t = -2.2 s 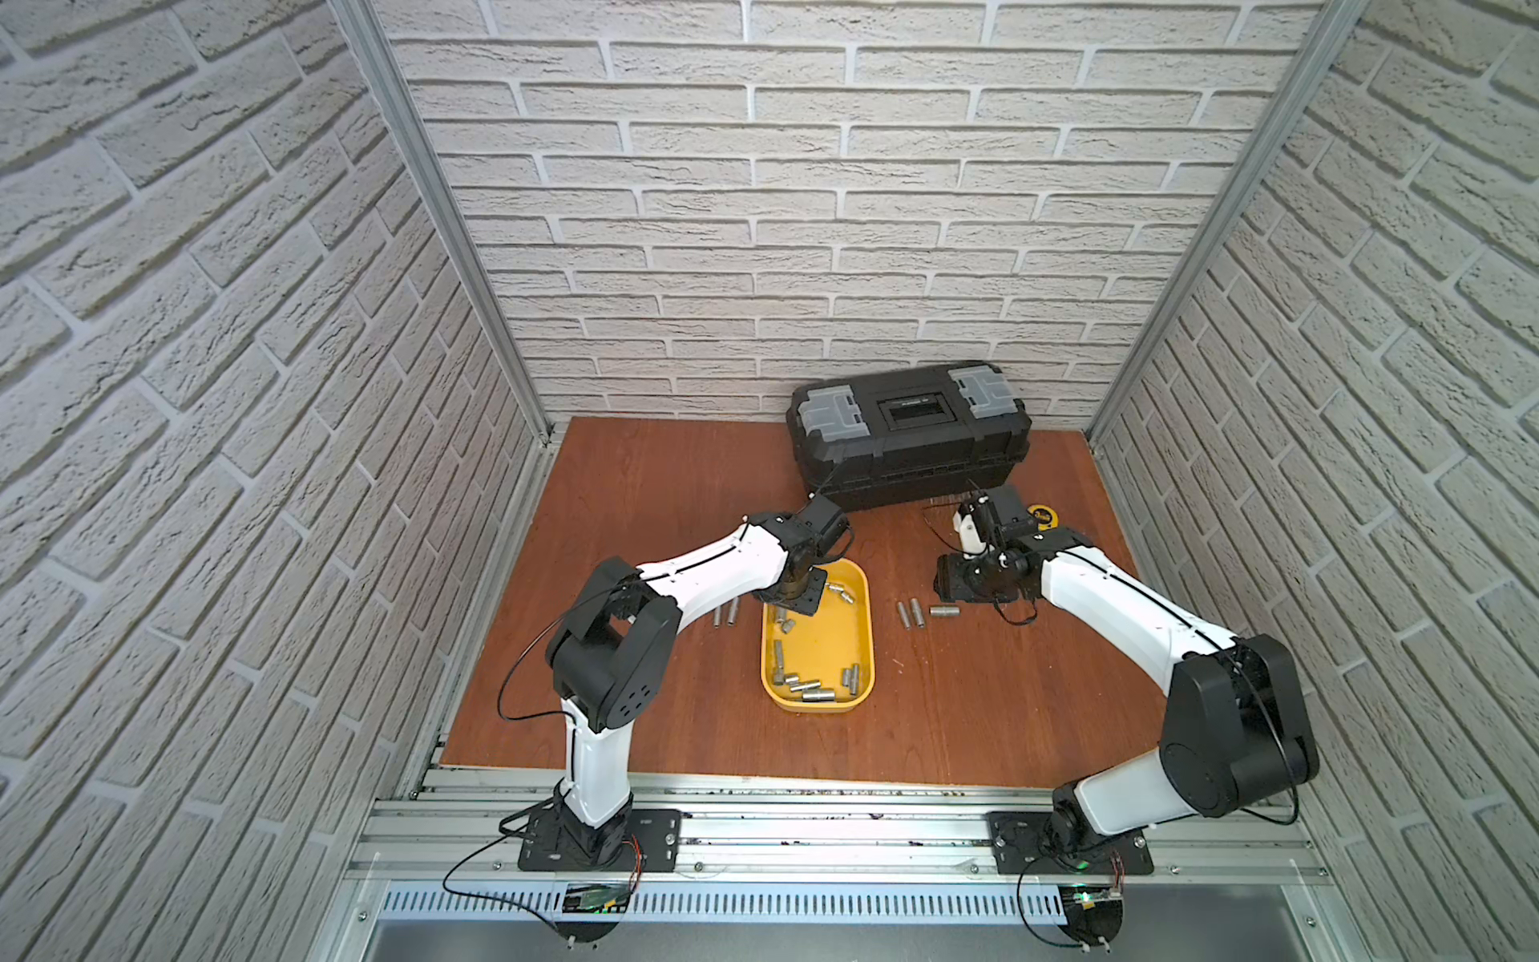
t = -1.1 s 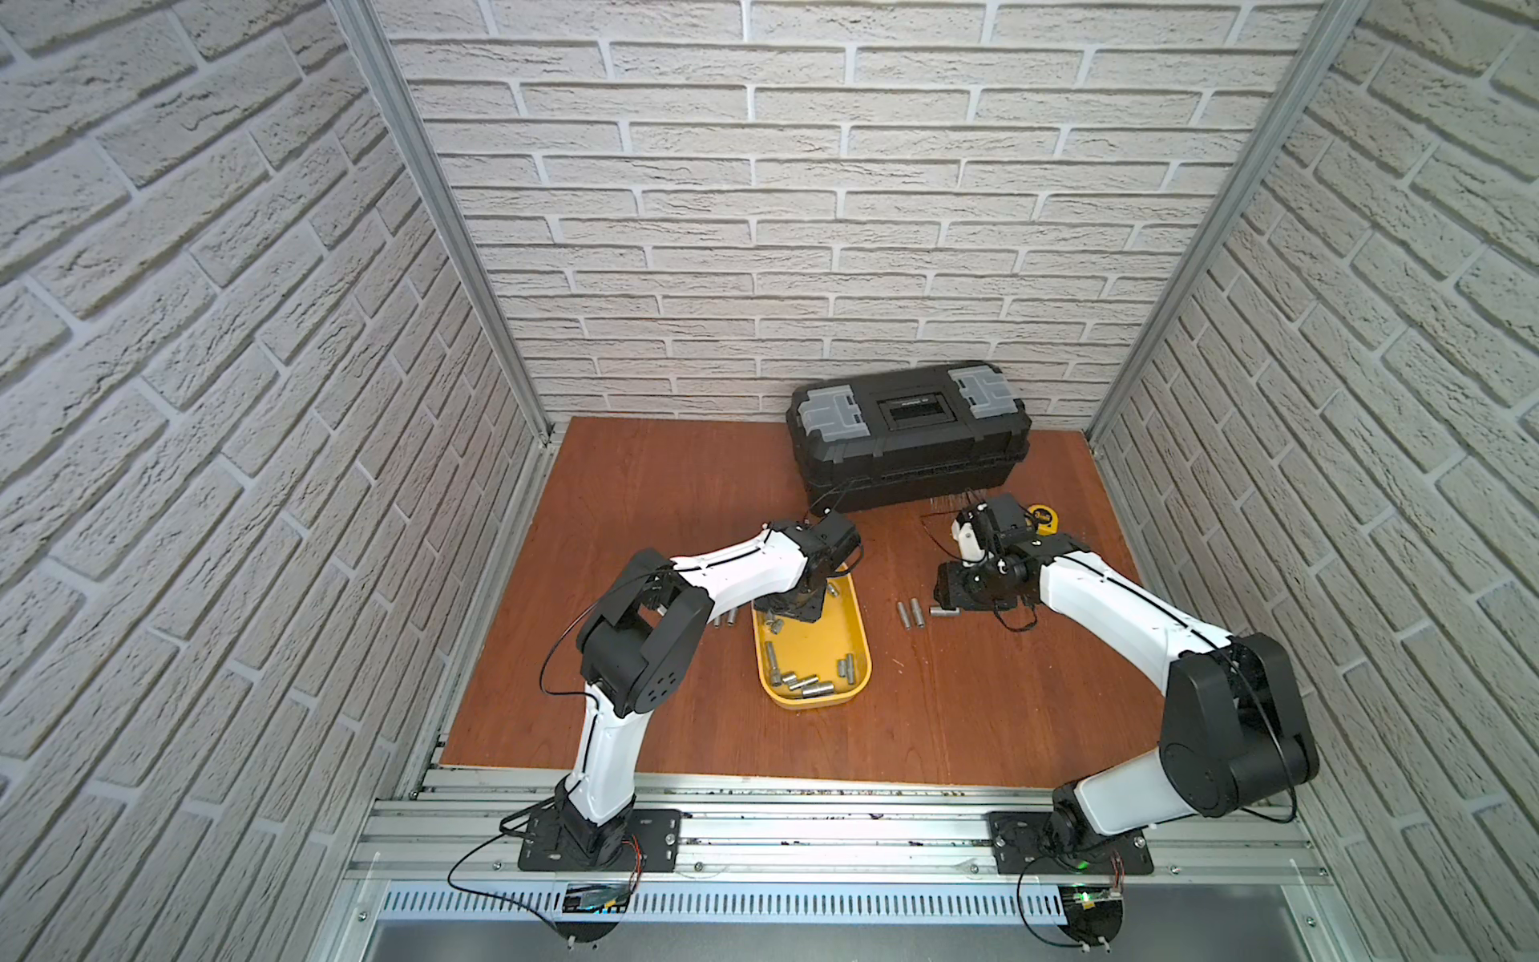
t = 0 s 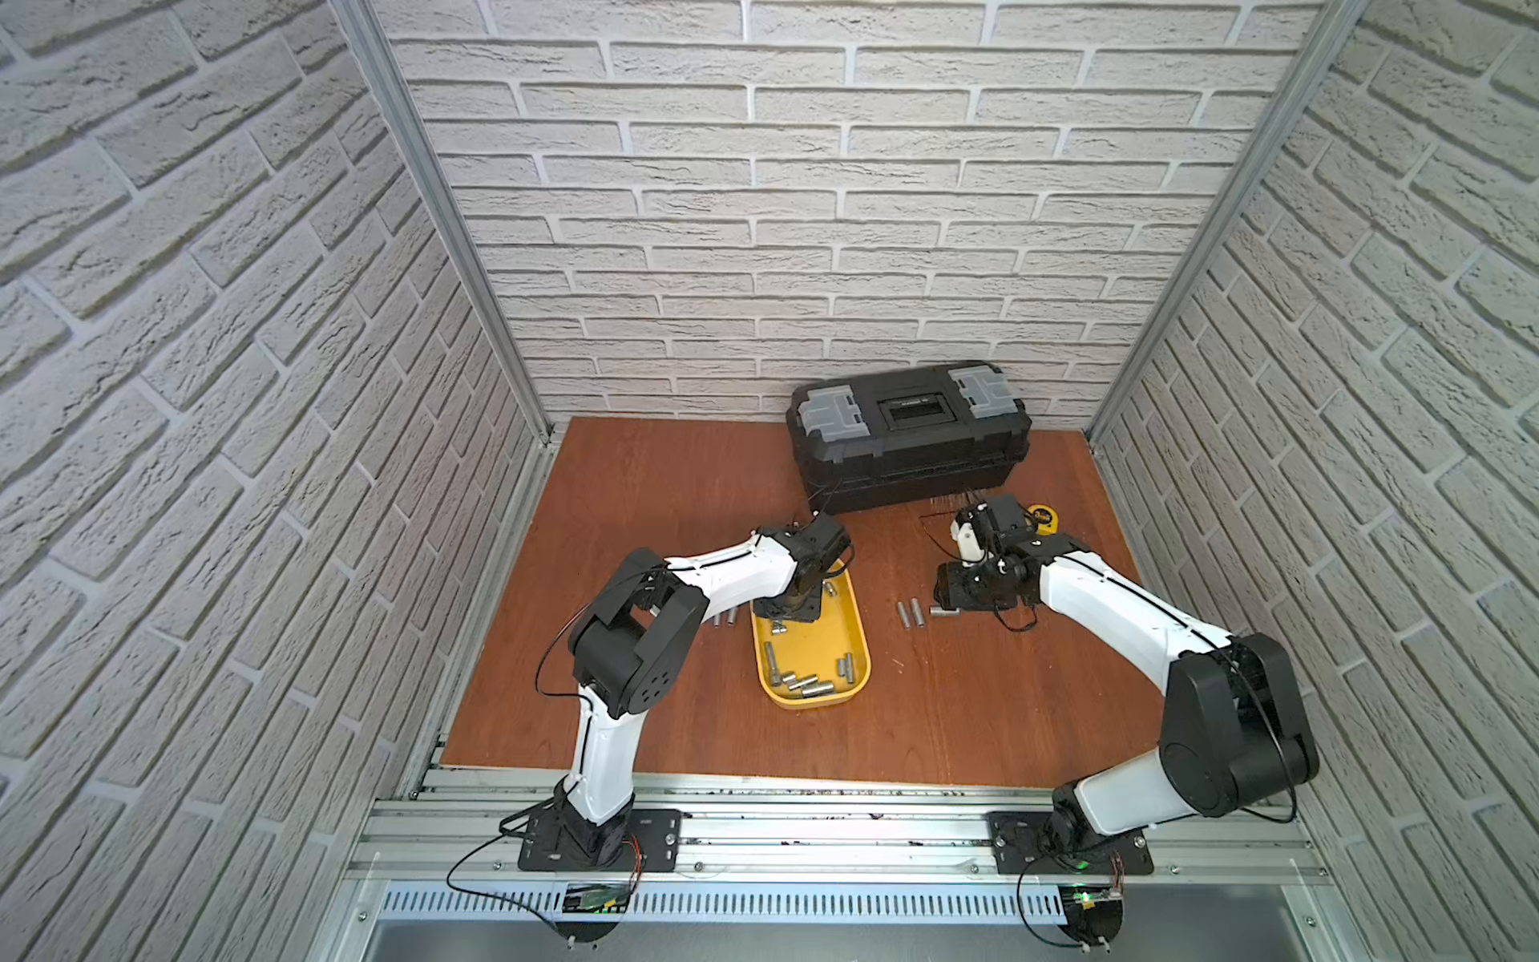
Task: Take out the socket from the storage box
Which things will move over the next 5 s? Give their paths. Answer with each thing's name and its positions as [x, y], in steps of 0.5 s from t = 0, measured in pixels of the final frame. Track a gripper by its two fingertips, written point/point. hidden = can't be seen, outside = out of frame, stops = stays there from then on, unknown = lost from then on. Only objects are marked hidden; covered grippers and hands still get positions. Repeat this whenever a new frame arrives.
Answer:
long metal socket: [779, 616] hidden hidden hidden [690, 618] stops
left gripper: [777, 616]/[791, 618] [781, 608]/[791, 610] [741, 586]/[750, 587] [696, 591]/[705, 591] [683, 618]/[693, 618] [687, 612]/[698, 612] [687, 607]/[701, 607] [684, 600]/[701, 600] [678, 594]/[695, 593] [671, 606]/[688, 604] [671, 606]/[688, 604]
right gripper: [943, 606]/[940, 592] [943, 607]/[940, 593] [943, 608]/[940, 594] [943, 608]/[940, 594] [943, 608]/[940, 594] [943, 610]/[940, 596] [943, 611]/[940, 596] [928, 608]/[924, 595] [866, 610]/[858, 598] [797, 638]/[790, 626] [786, 641]/[778, 629]

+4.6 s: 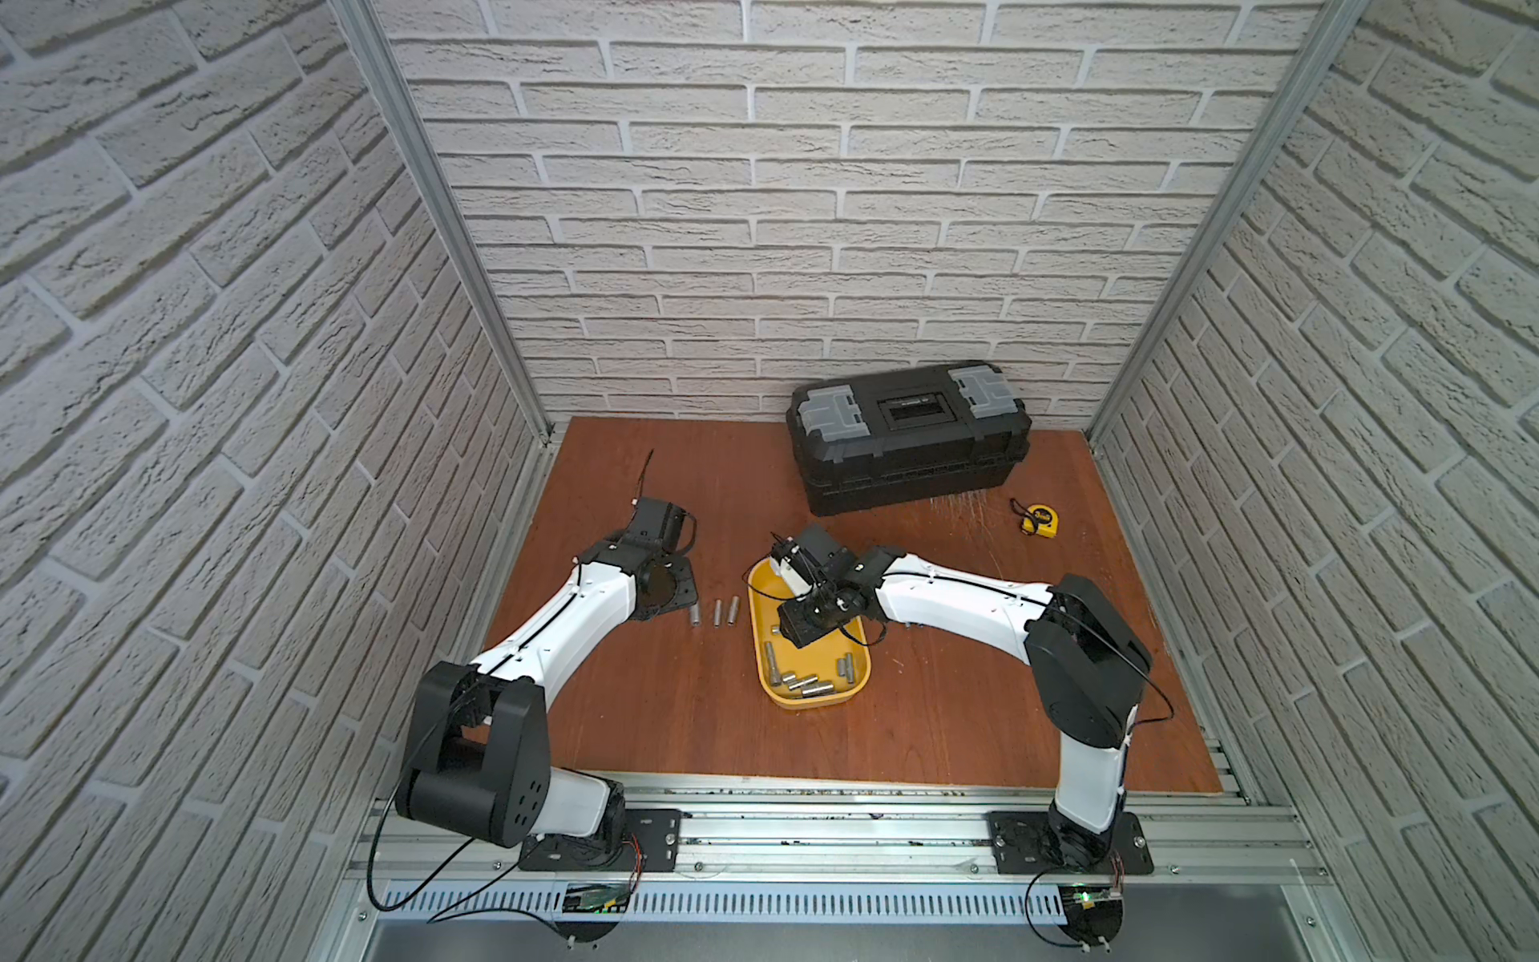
left gripper: [671, 606]/[688, 604] [671, 606]/[688, 604] [671, 606]/[688, 604] [671, 606]/[688, 604] [671, 606]/[688, 604] [671, 608]/[688, 605] [676, 602]/[693, 599] [690, 597]/[707, 596] [713, 595]/[730, 595] [740, 594]/[757, 594] [760, 592]/[777, 593]
right gripper: [791, 640]/[784, 628] [784, 641]/[777, 629] [779, 641]/[773, 630] [777, 638]/[772, 630] [781, 633]/[776, 626] [801, 613]/[796, 606] [893, 597]/[889, 590] [932, 593]/[930, 585] stops

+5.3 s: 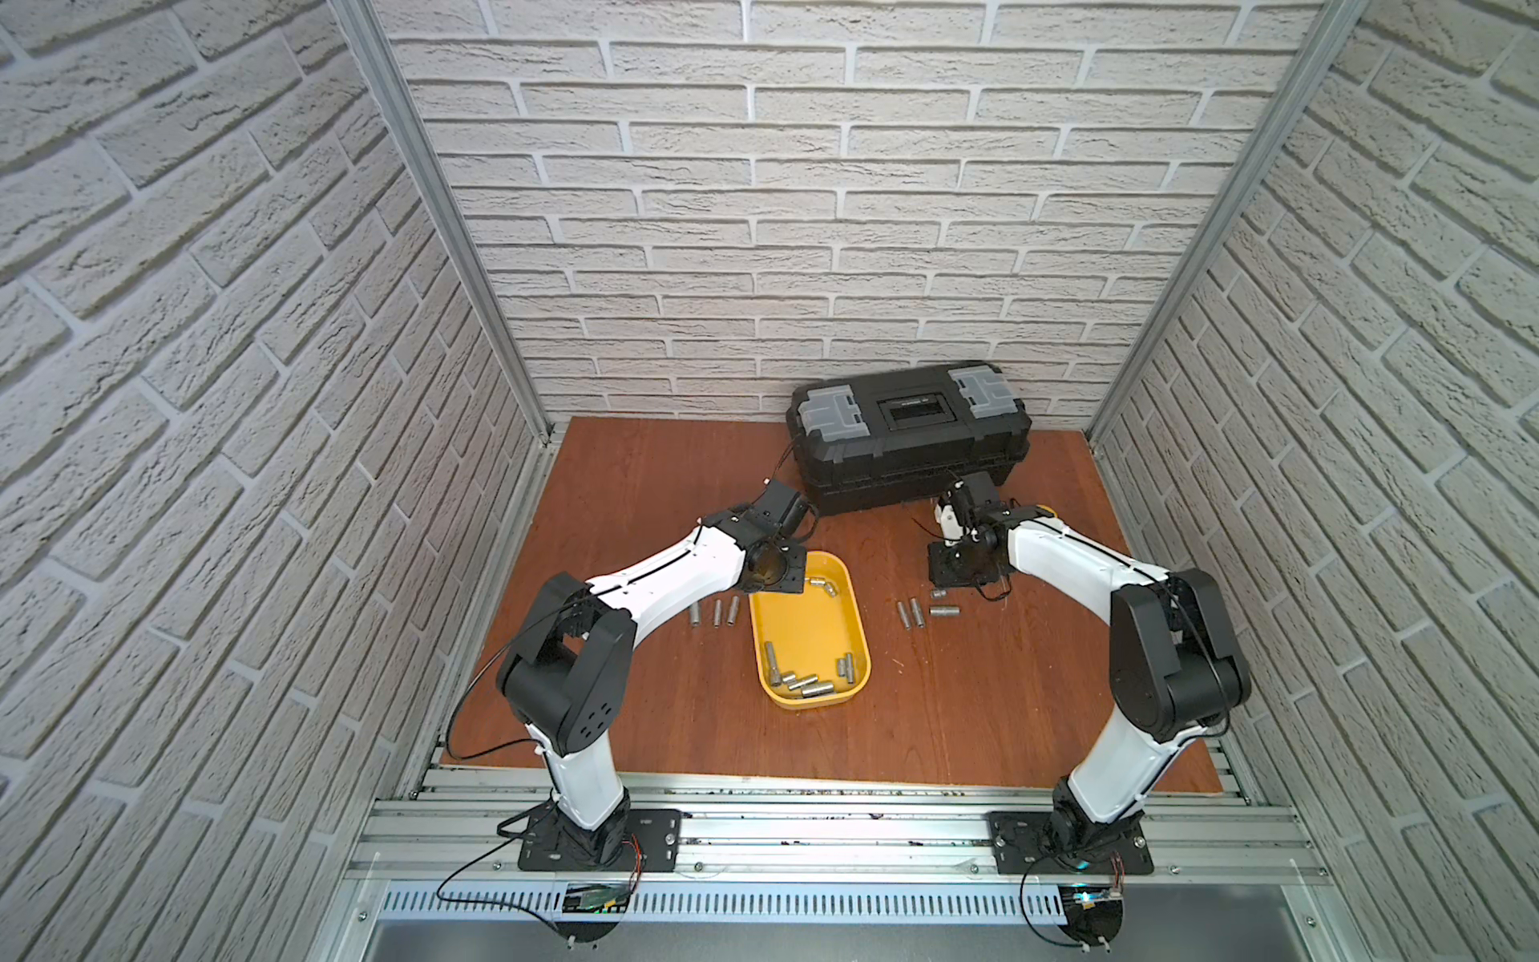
left gripper: [769, 589]/[786, 592] [794, 587]/[810, 589] [806, 584]/[822, 589] [808, 587]/[825, 592] [808, 587]/[825, 592] [810, 589]/[825, 594] [813, 589]/[822, 592] [808, 580]/[818, 582] [777, 570]/[786, 572] [717, 582]/[726, 582] [704, 587]/[716, 587]

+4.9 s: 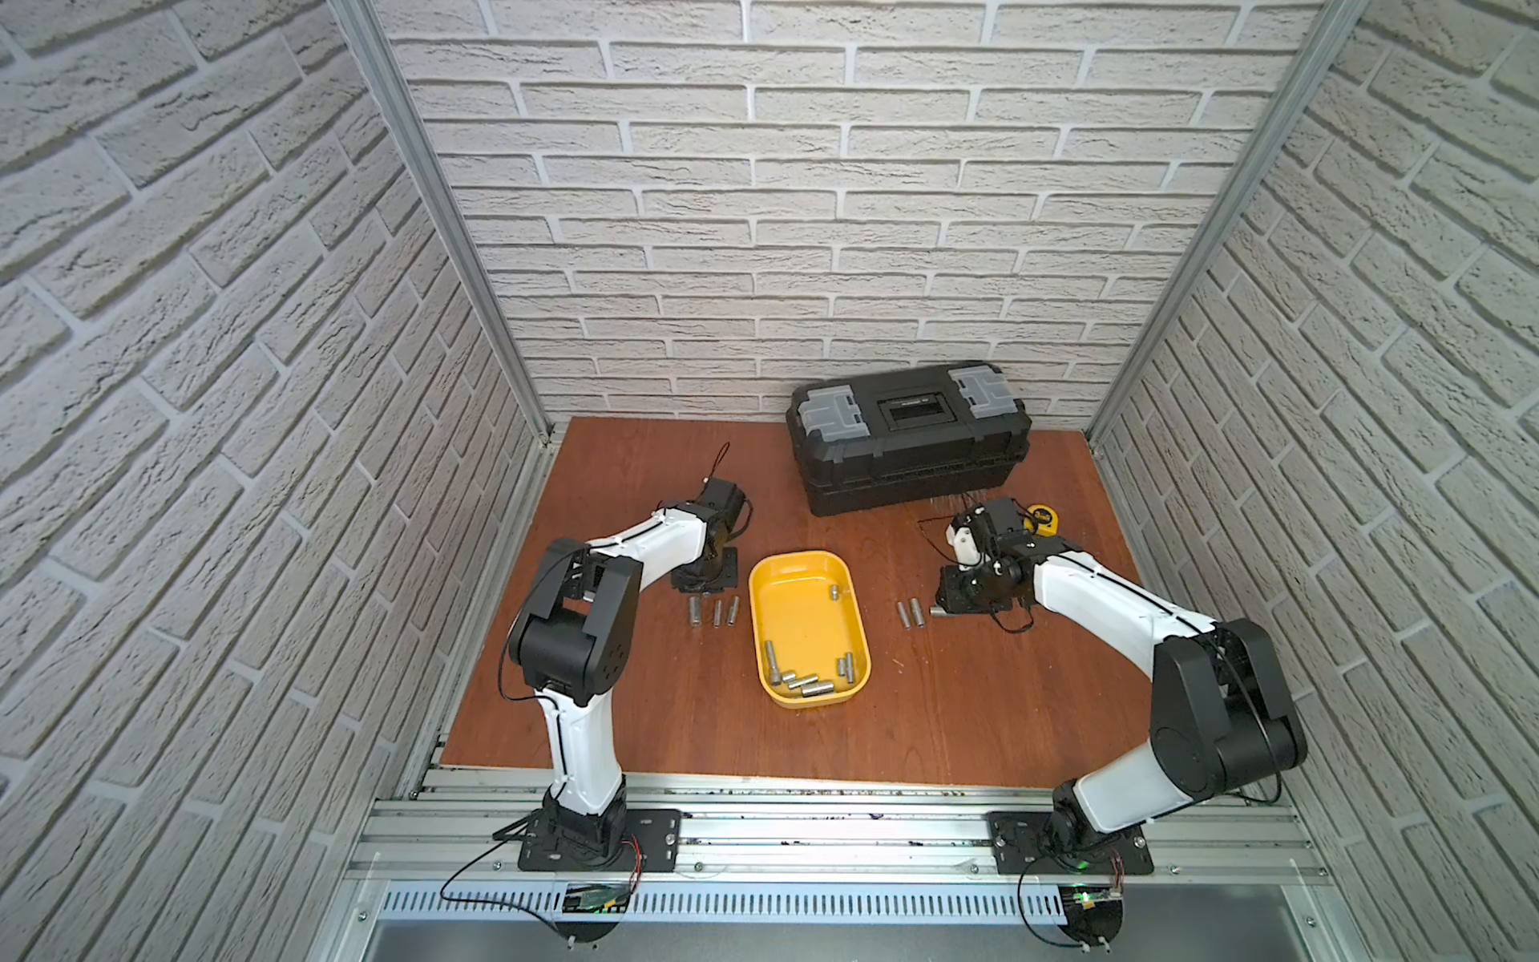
left gripper: [705, 587]/[714, 587] [702, 587]/[719, 587] [702, 572]/[719, 572] [739, 566]/[756, 568] [777, 560]/[794, 563] [806, 580]/[823, 586] [821, 590]/[837, 596] [824, 592]/[837, 596] [827, 594]/[837, 596] [786, 578]/[795, 579] [729, 556]/[738, 556]

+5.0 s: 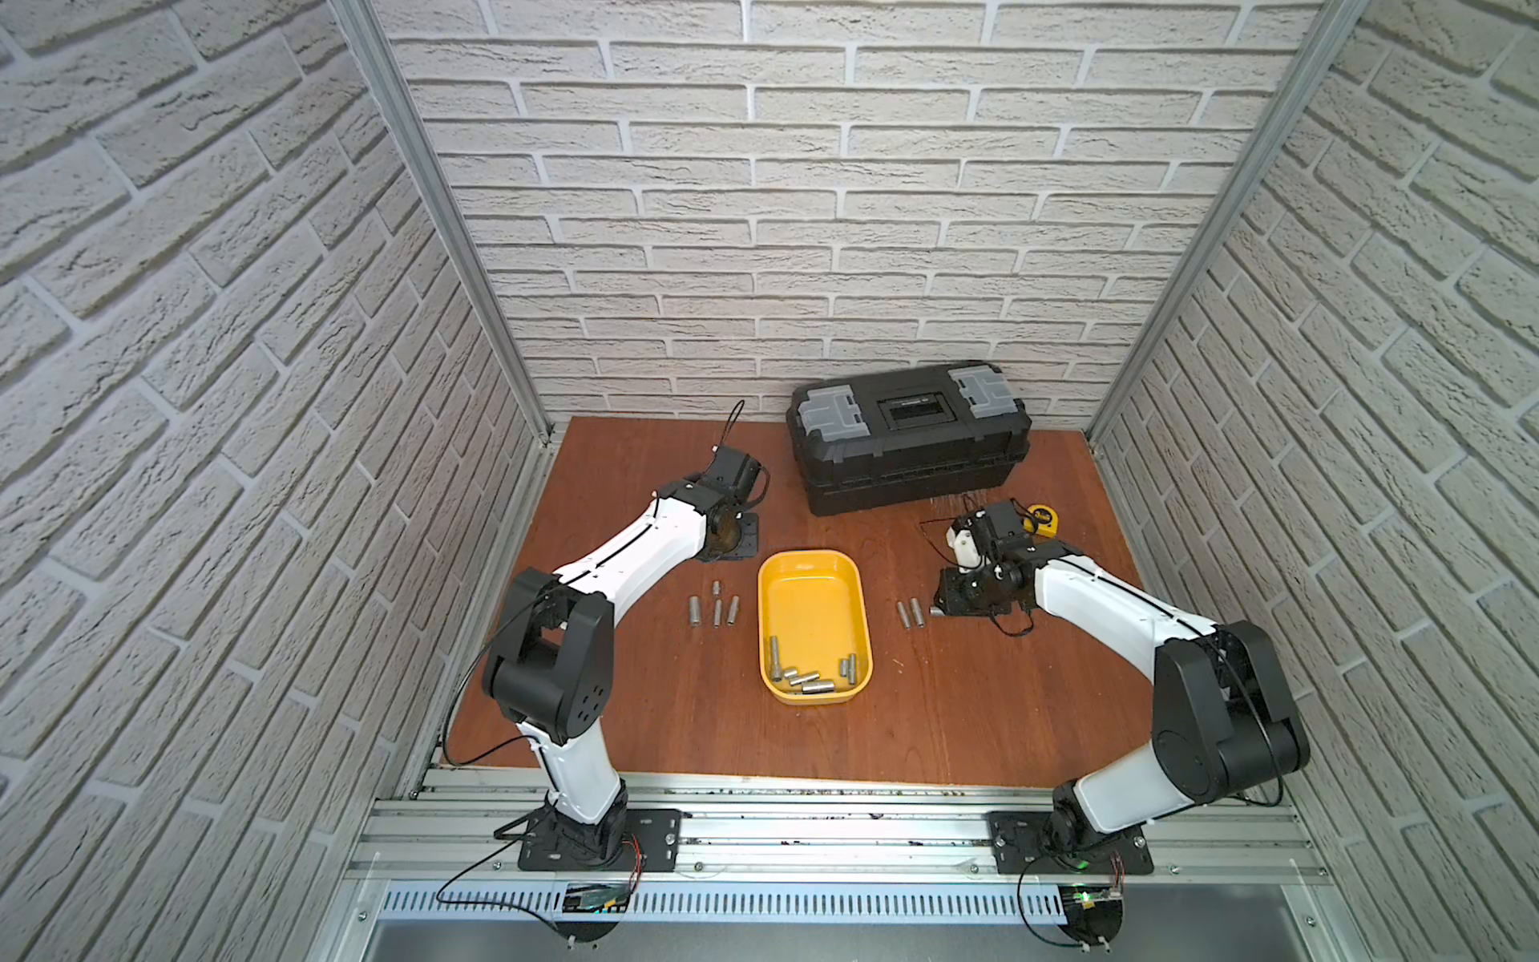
left gripper: [729, 556]/[738, 556] [726, 575]/[736, 575] [726, 580]/[736, 580] [726, 582]/[736, 582] [724, 582]/[739, 582] [724, 571]/[741, 571] [724, 557]/[741, 557] [703, 565]/[720, 563] [673, 579]/[690, 577] stops
right gripper: [945, 613]/[943, 599] [945, 616]/[943, 601] [945, 616]/[943, 601] [945, 616]/[943, 601] [945, 616]/[943, 601] [934, 605]/[930, 591] [918, 591]/[913, 576] [854, 622]/[848, 609] [783, 663]/[776, 651] [777, 657]/[770, 646] [777, 652]/[772, 645]

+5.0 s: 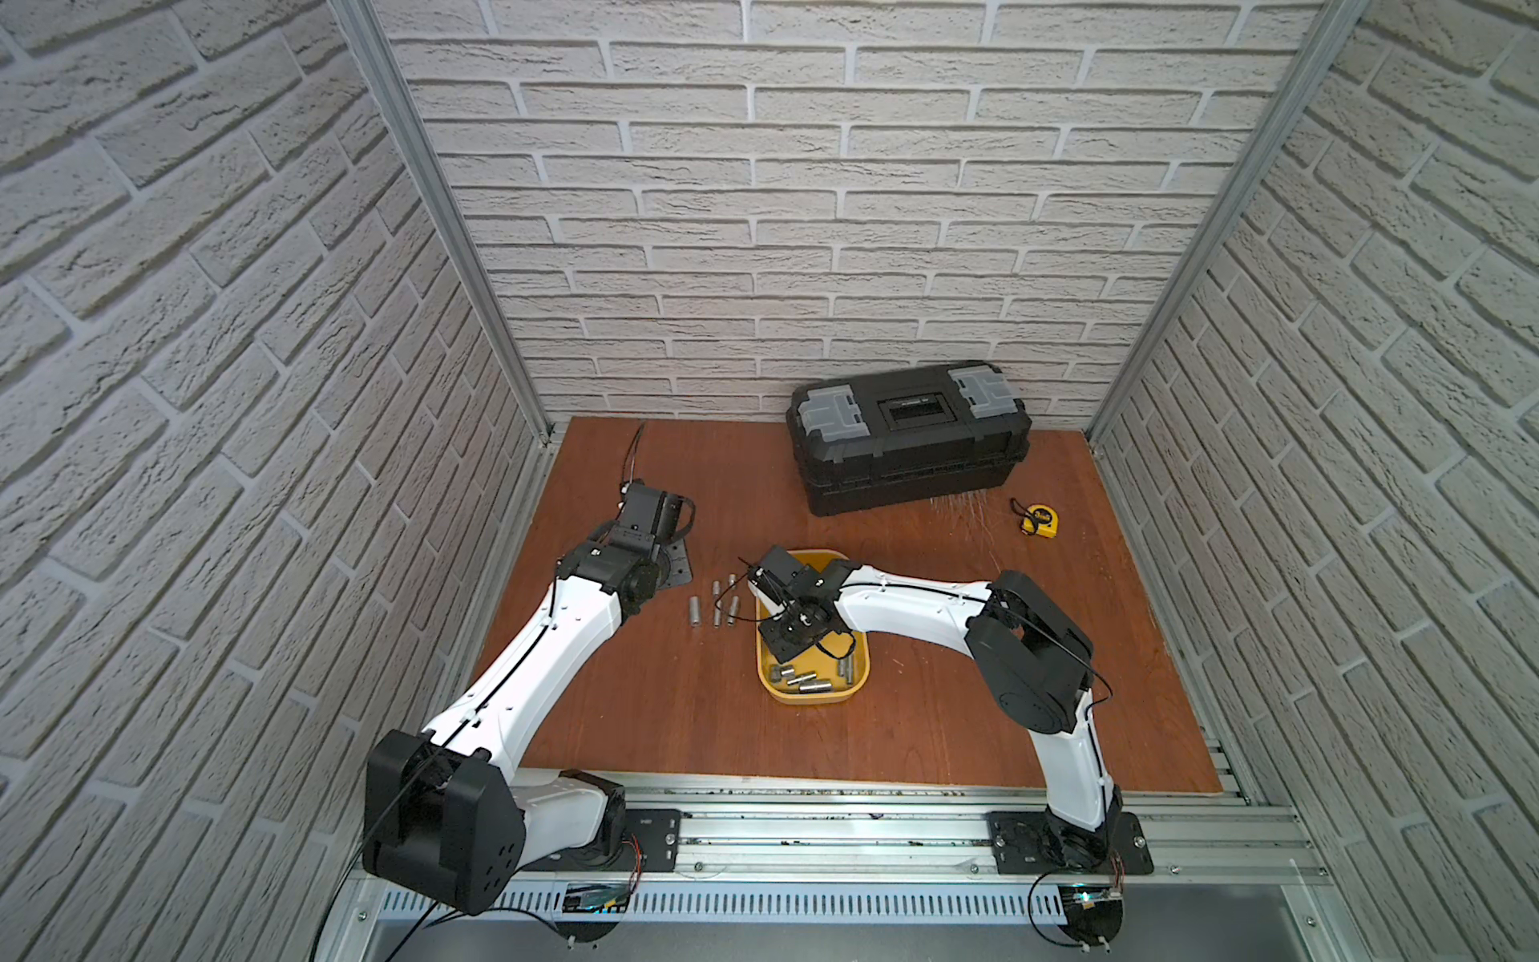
left gripper: [666, 584]/[683, 582] [667, 585]/[683, 583] [668, 587]/[685, 584] [673, 588]/[690, 586] [683, 593]/[700, 591] [693, 599]/[710, 597] [699, 603]/[716, 601] [702, 606]/[719, 603] [707, 613]/[723, 610] [732, 628]/[749, 628] [738, 637]/[755, 637]
right gripper: [777, 652]/[772, 645] [787, 647]/[782, 640] [802, 633]/[797, 626] [867, 589]/[864, 582] [910, 574]/[907, 567] [920, 583]/[917, 576] [921, 589]/[919, 582] [921, 591]/[916, 580] [926, 580]/[921, 568] [906, 602]/[900, 588] [895, 623]/[887, 608]

